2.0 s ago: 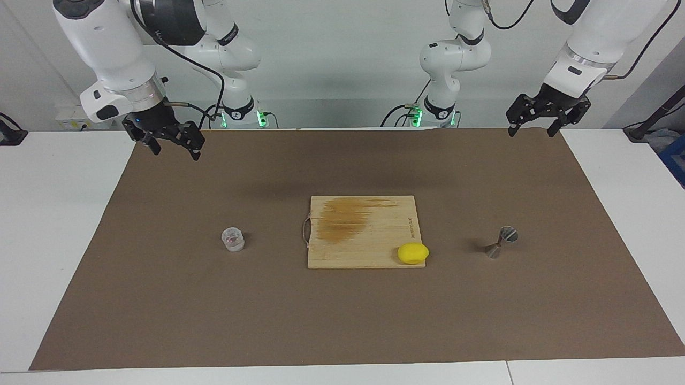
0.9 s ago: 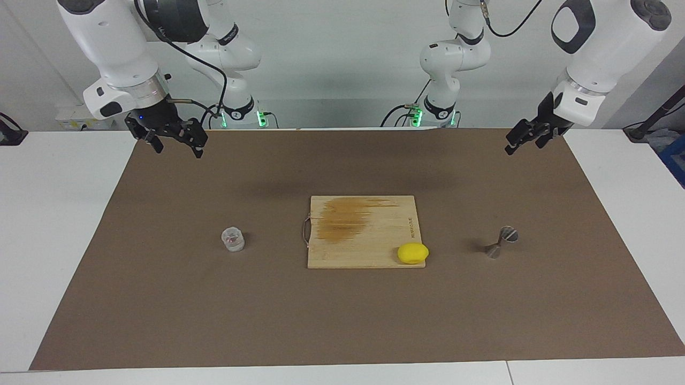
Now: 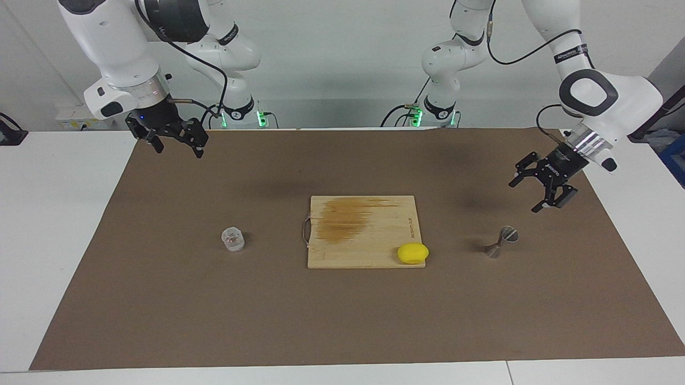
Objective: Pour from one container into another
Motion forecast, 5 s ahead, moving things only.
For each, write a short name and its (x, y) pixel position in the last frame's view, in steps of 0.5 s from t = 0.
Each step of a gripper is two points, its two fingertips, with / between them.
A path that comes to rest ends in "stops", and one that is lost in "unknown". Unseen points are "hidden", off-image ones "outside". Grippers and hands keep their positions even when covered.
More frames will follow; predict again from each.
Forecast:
robot's left gripper: (535, 210)/(514, 187) (537, 214)/(505, 198) (524, 222)/(493, 208) (529, 231)/(497, 217) (531, 235)/(499, 221) (529, 241)/(497, 228) (525, 243)/(497, 231) (524, 243)/(498, 233) (522, 243)/(499, 234) stops

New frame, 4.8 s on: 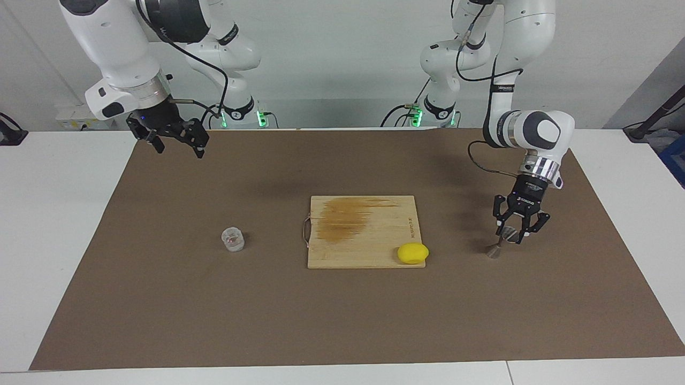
metal jigger: (502, 242) (505, 245) (465, 237) (417, 227) (370, 222) (341, 226) (332, 225) stops
robot's left gripper: (519, 243)/(501, 236) (525, 245)/(506, 238) (495, 239)/(476, 229) (422, 224)/(407, 210) (373, 218)/(360, 206) (344, 229)/(333, 216) (336, 228)/(325, 216) (334, 228)/(323, 215) (333, 227)/(323, 215) (343, 230)/(323, 211) (340, 221)/(317, 200)
robot's right gripper: (163, 150)/(200, 155) (163, 150)/(200, 155) (163, 150)/(200, 155) (162, 152)/(196, 157) (168, 149)/(195, 161) (188, 166)/(202, 187) (197, 197)/(199, 224) (202, 217)/(200, 245) (209, 229)/(207, 258) (221, 229)/(219, 256) (228, 228)/(227, 254)

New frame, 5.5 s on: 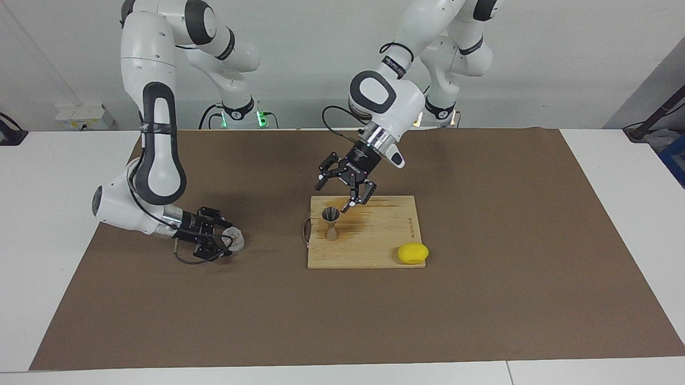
small clear glass: (232, 238) (232, 238) (233, 237) (244, 233) (269, 230) (293, 224) (308, 219) (312, 219) stops
robot's left gripper: (358, 219)/(331, 197) (402, 237)/(376, 212) (417, 235)/(406, 212) (450, 237)/(449, 217) (477, 234)/(493, 221) (503, 207)/(534, 203) (508, 168)/(542, 164) (512, 156)/(545, 152) (510, 152)/(543, 150) (512, 136)/(546, 135) (509, 129)/(544, 129)
robot's right gripper: (233, 227)/(232, 253) (239, 228)/(238, 253) (239, 234)/(239, 248) (250, 231)/(249, 246) (274, 230)/(273, 245) (292, 225)/(292, 240) (305, 220)/(307, 234) (309, 218)/(313, 232) stops

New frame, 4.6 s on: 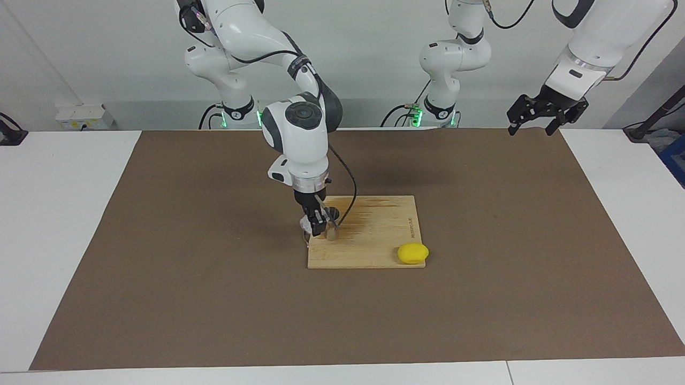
small clear glass: (314, 220) (314, 220) (313, 218) (312, 217) (311, 217) (305, 218) (266, 228) (232, 230) (224, 231) stops
robot's right gripper: (309, 221)/(316, 234) (308, 221)/(315, 234) (307, 219)/(314, 231) (310, 217)/(317, 229) (310, 216)/(316, 230) (303, 219)/(307, 233) (268, 230)/(270, 244) (236, 229)/(235, 243) (230, 230)/(229, 243) (228, 229)/(226, 242) (222, 225)/(217, 249)

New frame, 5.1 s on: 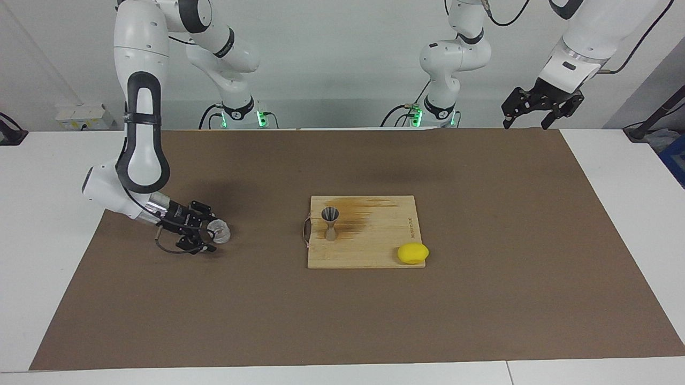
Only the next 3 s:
robot's right gripper: (221, 225)/(215, 249) (201, 211)/(202, 234) (208, 198)/(229, 212) (213, 193)/(243, 200) (173, 162)/(206, 169) (140, 146)/(176, 154) (146, 146)/(183, 152)

